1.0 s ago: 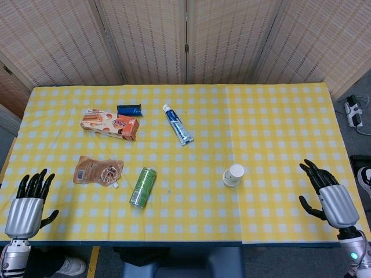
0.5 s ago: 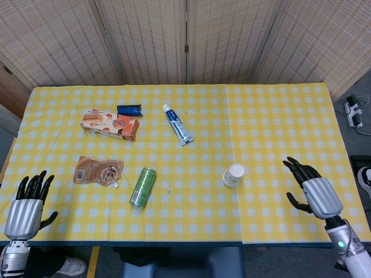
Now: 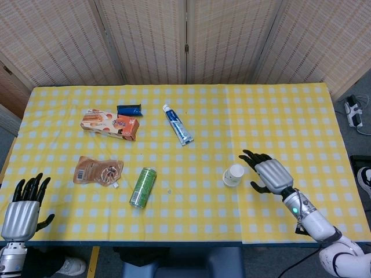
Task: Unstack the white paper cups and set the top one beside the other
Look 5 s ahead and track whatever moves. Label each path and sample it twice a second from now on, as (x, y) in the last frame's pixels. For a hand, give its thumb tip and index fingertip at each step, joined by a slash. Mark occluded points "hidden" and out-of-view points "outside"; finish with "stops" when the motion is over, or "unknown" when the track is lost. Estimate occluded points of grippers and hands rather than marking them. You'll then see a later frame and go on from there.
white paper cup: (234, 175) (234, 175) (234, 175) (235, 174) (237, 171) (231, 172) (218, 175) (215, 177) stops
left robot hand: (53, 215)/(49, 178) (50, 217)/(46, 180) (50, 217)/(46, 180) (50, 217)/(46, 180) (51, 216)/(46, 179) (51, 217)/(46, 180) (49, 218)/(44, 181) (47, 220)/(42, 182) (46, 220)/(40, 183) (47, 218)/(41, 181) (52, 213)/(46, 177)
right robot hand: (252, 182)/(239, 156) (240, 180)/(229, 162) (239, 179)/(229, 163) (240, 178)/(231, 163) (245, 177)/(235, 161) (239, 178)/(228, 162) (224, 179)/(214, 165) (220, 181)/(210, 167) (220, 182)/(209, 169) (227, 177)/(213, 153) (272, 185)/(268, 155)

